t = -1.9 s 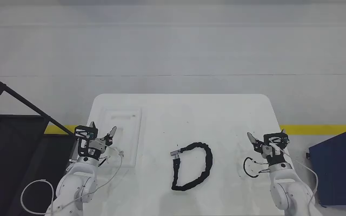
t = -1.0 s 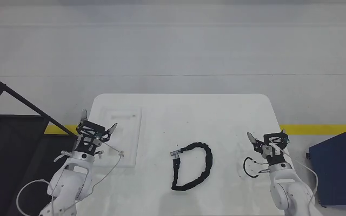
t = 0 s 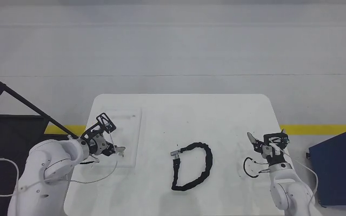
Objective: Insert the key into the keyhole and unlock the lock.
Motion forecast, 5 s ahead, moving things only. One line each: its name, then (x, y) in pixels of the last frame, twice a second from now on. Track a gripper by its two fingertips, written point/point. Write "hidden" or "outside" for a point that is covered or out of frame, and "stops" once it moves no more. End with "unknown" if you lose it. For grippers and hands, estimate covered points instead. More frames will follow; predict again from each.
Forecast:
small metal key: (121, 154) (121, 154) (121, 154) (121, 154) (121, 154) (121, 154) (121, 154) (121, 154) (120, 153) (118, 147) (120, 135)
robot's left gripper: (106, 125)/(126, 150) (114, 131)/(129, 159) (115, 137)/(129, 164) (114, 138)/(127, 165) (116, 141)/(126, 163) (119, 147)/(125, 158) (121, 149)/(126, 159) (122, 147)/(126, 157) (123, 149)/(126, 156) (120, 148)/(120, 149) (118, 132)/(119, 132)

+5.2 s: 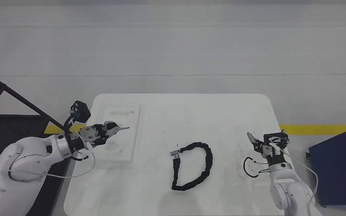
small metal key: (123, 129) (150, 133) (159, 131) (161, 129) stops
robot's left gripper: (120, 127)/(120, 127) (145, 131)/(145, 131) (155, 128)/(154, 128) stops
robot's right gripper: (246, 133)/(281, 129) (246, 133)/(281, 129) (246, 133)/(281, 129) (246, 133)/(281, 129) (221, 140)/(245, 129) (193, 146)/(209, 131) (177, 145)/(192, 125) (173, 153)/(181, 127) (165, 135)/(170, 123) (167, 131)/(167, 131) (165, 127)/(165, 127)

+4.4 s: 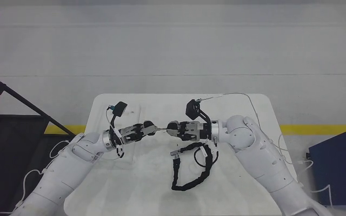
small metal key: (161, 129) (160, 128) (160, 127) (160, 127) (161, 128) (144, 129) (141, 130) stops
robot's left gripper: (156, 127)/(156, 127) (156, 127)/(156, 127) (156, 127)/(156, 127) (156, 127)/(156, 127) (158, 128)/(158, 128) (142, 131)/(142, 131) (138, 130)/(138, 130) stops
robot's right gripper: (166, 132)/(167, 129) (165, 129)/(165, 128) (168, 125)/(168, 124) (177, 139)/(182, 121) (184, 151)/(192, 132) (184, 151)/(192, 132) (183, 144)/(197, 121) (192, 152)/(202, 124) (191, 154)/(199, 125) (190, 154)/(189, 123) (189, 152)/(187, 135)

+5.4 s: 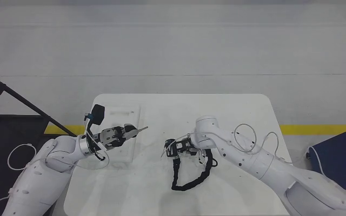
black chain lock with silver cylinder: (192, 165) (192, 165) (192, 165) (189, 169) (187, 170) (189, 167) (186, 156) (187, 157) (179, 167) (175, 159) (177, 156)
robot's right gripper: (188, 153)/(186, 141) (186, 154)/(184, 143) (185, 148)/(185, 148) (182, 148)/(181, 147) (173, 154)/(172, 154) (184, 149)/(184, 149) (190, 144)/(190, 143) (189, 144)/(189, 143) (179, 151)/(178, 150) (175, 142)/(175, 142) (179, 136)/(179, 136)

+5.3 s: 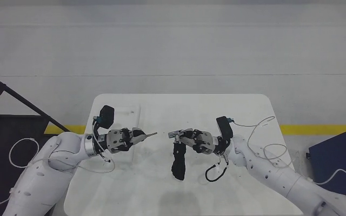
small metal key: (150, 135) (154, 138) (157, 139) (160, 139) (161, 137) (163, 137) (166, 137) (164, 137) (162, 137) (161, 136) (159, 136)
robot's left gripper: (147, 135)/(147, 135) (150, 138)/(150, 138) (152, 138)/(152, 139) (156, 137)/(156, 137) (157, 136)/(157, 137) (159, 136)/(159, 136) (164, 138)/(164, 138) (162, 137)/(162, 138) (162, 139)/(162, 139) (158, 135)/(158, 136) (157, 136)/(157, 136)

